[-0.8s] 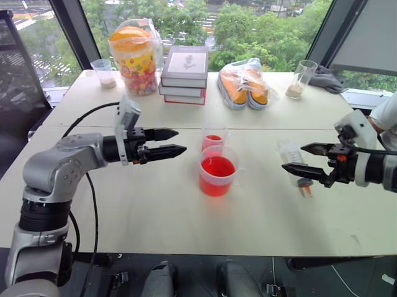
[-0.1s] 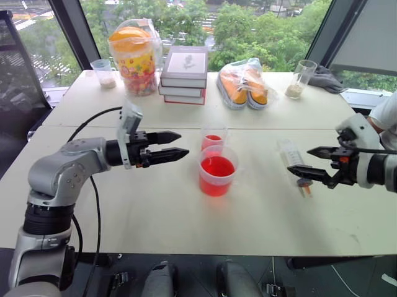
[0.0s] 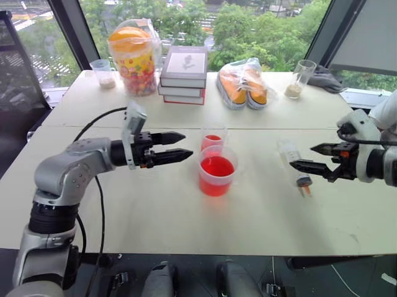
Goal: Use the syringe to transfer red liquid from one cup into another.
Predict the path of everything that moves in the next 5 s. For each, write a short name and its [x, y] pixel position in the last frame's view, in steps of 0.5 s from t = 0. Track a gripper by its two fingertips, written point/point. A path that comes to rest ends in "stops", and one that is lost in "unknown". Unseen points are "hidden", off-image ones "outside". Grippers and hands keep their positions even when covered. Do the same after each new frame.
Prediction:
large clear plastic syringe: [296, 165] [296, 165] [282, 136] [268, 106] [252, 87] [236, 120] [223, 146] [224, 145] [226, 144] [226, 141] [225, 138]
left gripper: [185, 137]/[194, 152] [192, 134]/[200, 150] [191, 131]/[199, 148] [190, 129]/[199, 146] [192, 126]/[198, 143] [201, 121]/[207, 139] [213, 121]/[219, 139] [221, 117]/[226, 130] [229, 114]/[233, 120] [234, 108]/[236, 111] [229, 102]/[233, 112]
right gripper: [289, 163]/[310, 148] [289, 157]/[300, 152] [272, 128]/[287, 122] [254, 100]/[274, 92] [236, 80]/[259, 74] [221, 114]/[242, 108] [210, 142]/[228, 134] [211, 141]/[230, 133] stops

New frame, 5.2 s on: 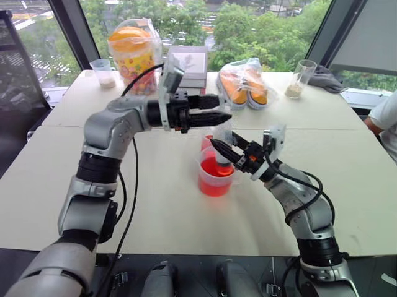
large clear plastic syringe: [224, 137] [220, 116] [218, 95] [212, 98] [212, 102] [213, 104] [213, 107] [215, 103] [220, 88] [259, 121] [297, 154]
left gripper: [226, 100]/[232, 116] [178, 106]/[186, 122] [175, 101]/[185, 117] [202, 66]/[213, 80] [219, 66]/[228, 78] [220, 70]/[223, 73] [220, 78]/[222, 81] [206, 79]/[212, 85] [173, 73]/[185, 87] [176, 96]/[187, 110] [178, 118]/[190, 133]
right gripper: [210, 139]/[228, 130] [206, 120]/[226, 112] [205, 95]/[223, 89] [200, 98]/[217, 91] [199, 102]/[216, 95] [201, 103]/[218, 97] [201, 104]/[218, 97] [203, 99]/[221, 92] [207, 85]/[226, 77] [246, 116]/[260, 110] [284, 147]/[293, 142]

